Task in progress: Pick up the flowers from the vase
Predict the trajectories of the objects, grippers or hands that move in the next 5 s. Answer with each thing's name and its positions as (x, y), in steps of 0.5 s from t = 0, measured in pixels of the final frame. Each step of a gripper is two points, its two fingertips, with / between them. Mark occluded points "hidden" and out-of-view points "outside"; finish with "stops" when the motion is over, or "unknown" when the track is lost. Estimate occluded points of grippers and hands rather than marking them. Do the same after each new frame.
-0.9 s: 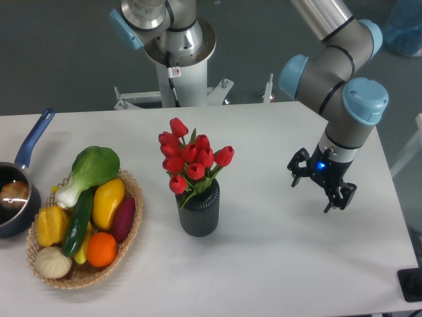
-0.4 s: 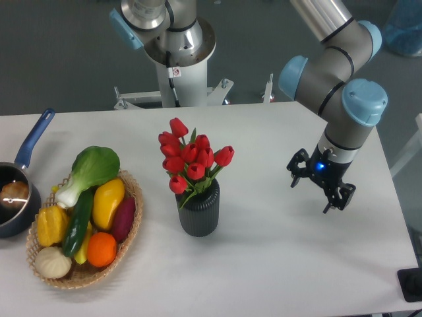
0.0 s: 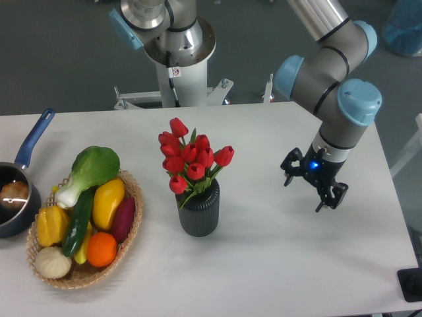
red tulip bouquet: (194, 166) (194, 166) (194, 166) (194, 166) (193, 168) (191, 169) (189, 167) (189, 160) (191, 146) (188, 127) (187, 116)
gripper: (319, 206)/(290, 183) (297, 203)/(268, 180) (262, 196)/(234, 172) (237, 183)/(208, 158) (221, 185)/(192, 158) (210, 187)/(187, 164) (198, 179)/(194, 175) (195, 174)/(191, 170) (203, 161)/(198, 157) (198, 140)/(193, 136) (195, 129)/(190, 125)

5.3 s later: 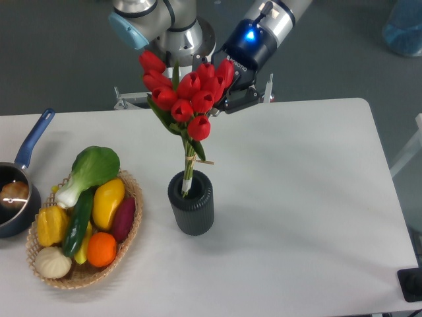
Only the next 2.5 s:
red tulip bouquet: (187, 111) (192, 100) (233, 97) (285, 123) (294, 151) (292, 169)
gripper: (199, 126)/(194, 122) (204, 114)/(199, 110) (245, 106)/(239, 103) (297, 128)/(291, 126) (312, 161)/(306, 159) (307, 177)/(298, 174)

